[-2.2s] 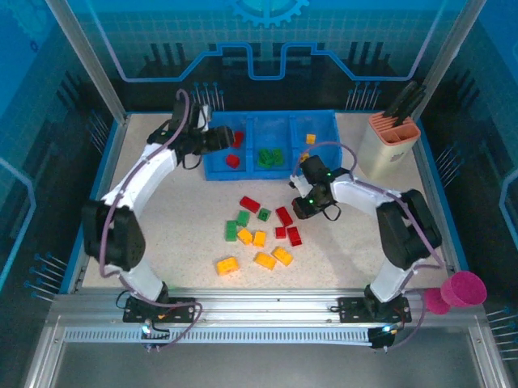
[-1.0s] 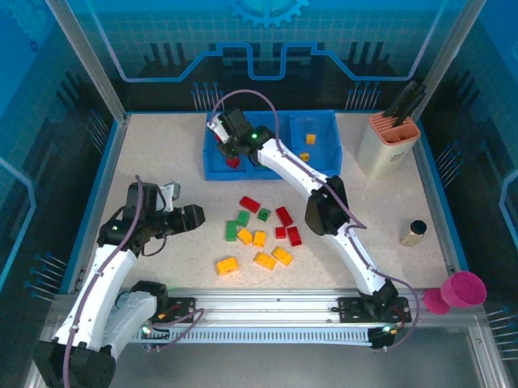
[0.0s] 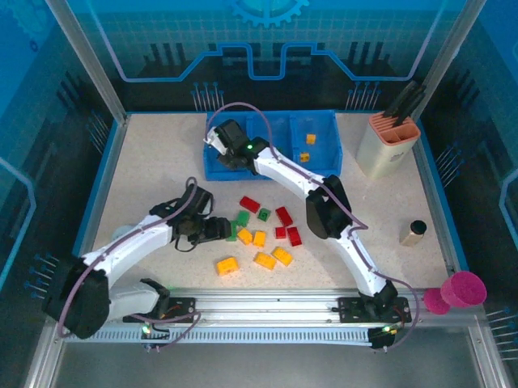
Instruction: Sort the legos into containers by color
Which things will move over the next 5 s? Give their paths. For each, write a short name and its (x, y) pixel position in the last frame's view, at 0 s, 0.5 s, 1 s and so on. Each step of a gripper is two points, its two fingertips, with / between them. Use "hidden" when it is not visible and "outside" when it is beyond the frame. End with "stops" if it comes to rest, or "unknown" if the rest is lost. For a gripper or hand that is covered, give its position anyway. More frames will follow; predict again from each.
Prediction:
long green lego brick: (231, 230) (231, 230) (231, 230) hidden hidden hidden hidden (230, 232) (228, 231) (252, 176) (268, 157)
robot's left gripper: (210, 237)/(228, 233) (222, 231)/(240, 229) (227, 228)/(243, 227) (226, 229)/(243, 228) (236, 237)/(253, 235) (227, 234)/(246, 231) (218, 228)/(236, 225) (220, 234)/(237, 232) (223, 234)/(231, 234) (251, 168)/(259, 169) (266, 149)/(273, 150)
robot's right gripper: (225, 158)/(231, 149) (233, 155)/(241, 144) (249, 162)/(258, 152) (255, 162)/(264, 152) (262, 162)/(272, 153) (272, 166)/(283, 157) (271, 167)/(282, 158) (272, 167)/(283, 158) (275, 169)/(287, 159) (297, 187)/(311, 179) (307, 208)/(324, 201)

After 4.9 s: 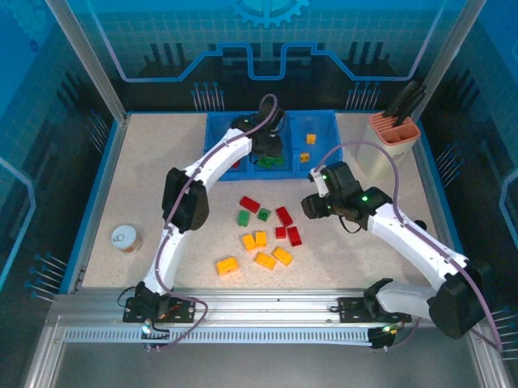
robot's left gripper: (266, 150)/(274, 151) (270, 146)/(277, 146) (270, 143)/(283, 143) (242, 106)/(260, 105) (177, 149)/(196, 144) (168, 165)/(187, 160) (169, 168)/(187, 162) (164, 179)/(185, 172) (162, 182)/(184, 176) (165, 185)/(185, 179) (166, 183)/(186, 177)
robot's right gripper: (307, 205)/(323, 198) (303, 221)/(321, 212) (296, 214)/(313, 205) (268, 214)/(282, 198) (261, 224)/(272, 207) (262, 224)/(272, 209) (264, 218)/(269, 210) (265, 167)/(273, 160) (263, 143)/(272, 137) (265, 146)/(276, 139) (263, 154)/(275, 148)

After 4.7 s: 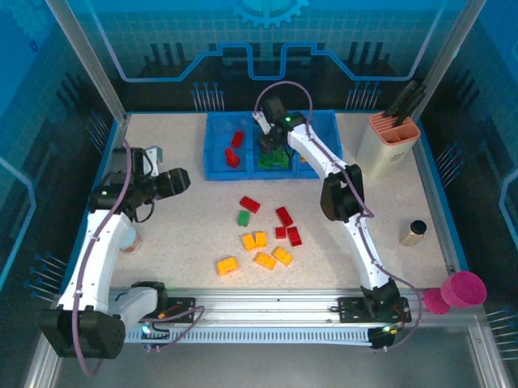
medium green lego brick: (243, 218) (243, 218) (243, 218) hidden hidden hidden hidden hidden hidden (270, 137) (270, 137)
robot's left gripper: (165, 185)/(185, 179) (167, 184)/(187, 178) (176, 189)/(196, 185) (173, 189)/(195, 185) (177, 192)/(197, 188) (196, 213)/(216, 205) (213, 215)/(233, 204) (234, 206)/(254, 194) (239, 204)/(257, 191) (239, 211)/(255, 199) (240, 211)/(254, 201)
robot's right gripper: (264, 147)/(275, 139) (257, 169)/(272, 165) (235, 214)/(252, 213) (237, 221)/(252, 220) (249, 223)/(257, 220) (273, 143)/(281, 140) (272, 143)/(279, 140) (270, 141)/(278, 138) (265, 142)/(276, 137) (264, 128)/(275, 122) (272, 138)/(284, 131)

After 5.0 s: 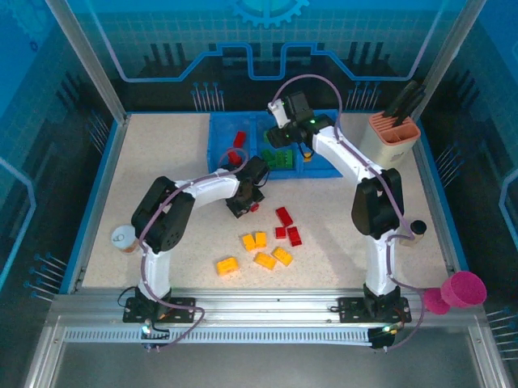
long red lego brick: (248, 204) (246, 209) (229, 176) (235, 154) (238, 150) stops
robot's left gripper: (240, 211)/(254, 201) (242, 211)/(248, 207) (224, 181)/(231, 177) (231, 151)/(237, 147) (230, 139)/(240, 135) (223, 147)/(237, 142) (249, 206)/(266, 201) (274, 220)/(292, 214) (278, 224)/(292, 219) (278, 223)/(285, 220) (248, 181)/(256, 178)
robot's right gripper: (272, 138)/(284, 131) (281, 140)/(294, 134) (296, 172)/(311, 165) (288, 198)/(303, 191) (297, 200)/(313, 193) (300, 199)/(316, 191) (315, 192)/(337, 183) (319, 204)/(347, 193) (319, 207)/(347, 197) (318, 207)/(346, 197) (315, 208)/(342, 199)

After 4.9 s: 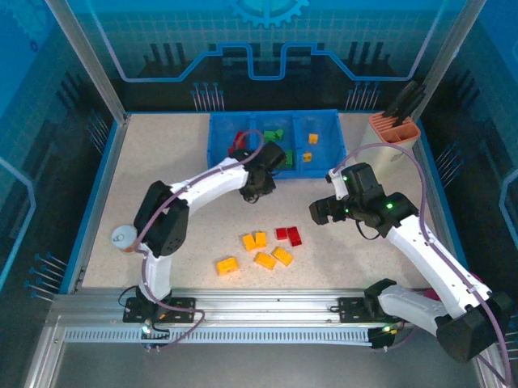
long red lego brick: hidden (236, 141) (235, 142) (234, 143) (229, 150) stops
robot's left gripper: (254, 194)/(261, 191) (233, 138)/(240, 135) (228, 141)/(235, 138) (226, 139)/(237, 135) (222, 143)/(237, 139) (256, 215)/(273, 215) (271, 236)/(288, 235) (267, 235)/(282, 233) (270, 233)/(285, 231) (274, 231)/(288, 229) (271, 226)/(285, 223)

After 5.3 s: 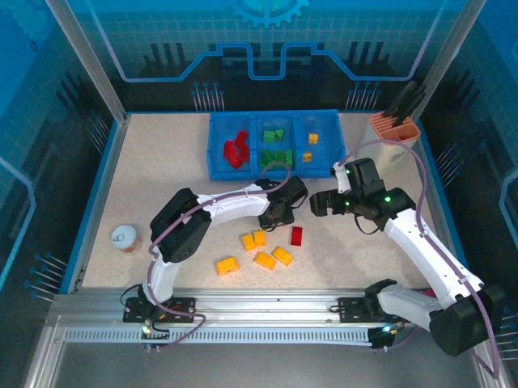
small red lego brick: (280, 221) (281, 221) (280, 221) (279, 220) (278, 220) hidden (240, 139) (240, 144) hidden (240, 144) (240, 144)
robot's left gripper: (269, 223)/(283, 220) (273, 221)/(287, 218) (276, 220)/(290, 218) (273, 222)/(285, 221) (267, 216)/(275, 215) (246, 153)/(254, 151) (236, 133)/(243, 131) (228, 137)/(241, 134) (252, 174)/(268, 175) (282, 232)/(300, 236) (286, 234)/(301, 237)
robot's right gripper: (315, 202)/(343, 196) (315, 203)/(343, 197) (316, 203)/(344, 197) (315, 203)/(343, 198) (317, 205)/(345, 199) (322, 211)/(350, 207) (318, 209)/(346, 206) (316, 208)/(344, 207) (333, 191)/(362, 192) (334, 185)/(362, 187) (334, 192)/(361, 194)

